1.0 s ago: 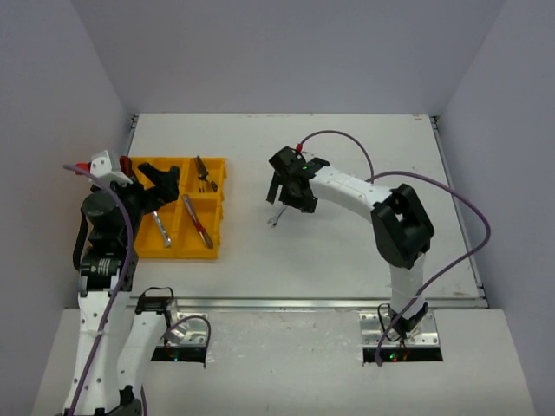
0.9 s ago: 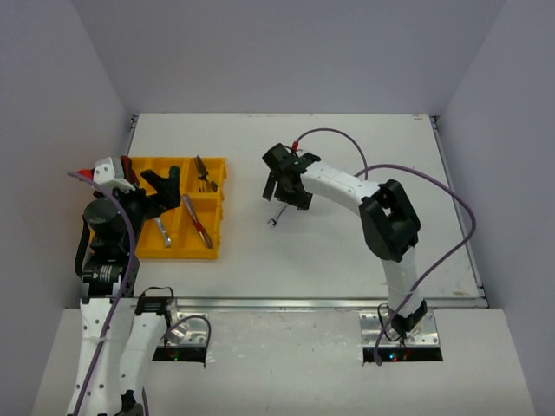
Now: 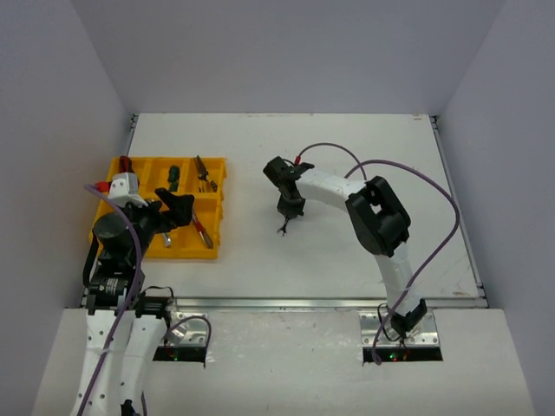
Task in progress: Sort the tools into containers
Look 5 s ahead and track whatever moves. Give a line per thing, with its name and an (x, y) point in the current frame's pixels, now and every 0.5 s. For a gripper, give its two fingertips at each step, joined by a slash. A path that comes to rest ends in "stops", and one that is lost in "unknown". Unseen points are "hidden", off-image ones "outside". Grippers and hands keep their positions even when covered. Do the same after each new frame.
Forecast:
small silver wrench: (289, 215) (295, 228) (299, 237) (299, 237) (298, 237) (295, 240) (288, 244) (275, 246) (268, 244) (249, 222) (193, 206)
robot's left gripper: (162, 201)/(191, 197) (222, 225)/(240, 220) (197, 197)/(221, 193) (191, 207)/(217, 203) (193, 208)/(219, 204) (205, 215)/(228, 211) (222, 227)/(240, 221) (241, 229)/(254, 223) (260, 231)/(264, 229) (258, 212)/(258, 212) (152, 181)/(152, 181)
robot's right gripper: (289, 216)/(289, 216) (292, 217)/(292, 217) (292, 234)/(311, 232) (298, 235)/(304, 235) (298, 234)/(299, 234) (295, 243)/(296, 243) (287, 243)/(288, 242) (271, 243)/(271, 243) (263, 240)/(263, 240) (258, 239)/(281, 226) (302, 229)/(329, 221)

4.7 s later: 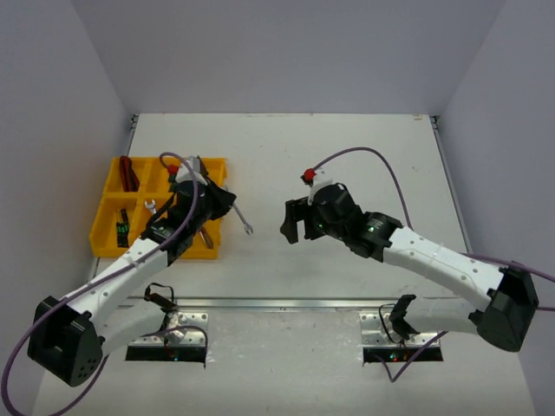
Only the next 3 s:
small silver wrench: (237, 209) (164, 204) (154, 222) stops
robot's left gripper: (231, 195)/(231, 195) (135, 187)/(135, 187) (128, 202)/(151, 192) (123, 183)/(156, 168) (115, 211)/(153, 205) (117, 223)/(154, 219) (121, 226)/(158, 222)
robot's right gripper: (281, 229)/(306, 220) (304, 233)/(331, 225) (303, 235)/(329, 226) (319, 226)/(349, 218) (381, 217)/(419, 211) (421, 247)/(454, 236) (406, 239)/(444, 232)

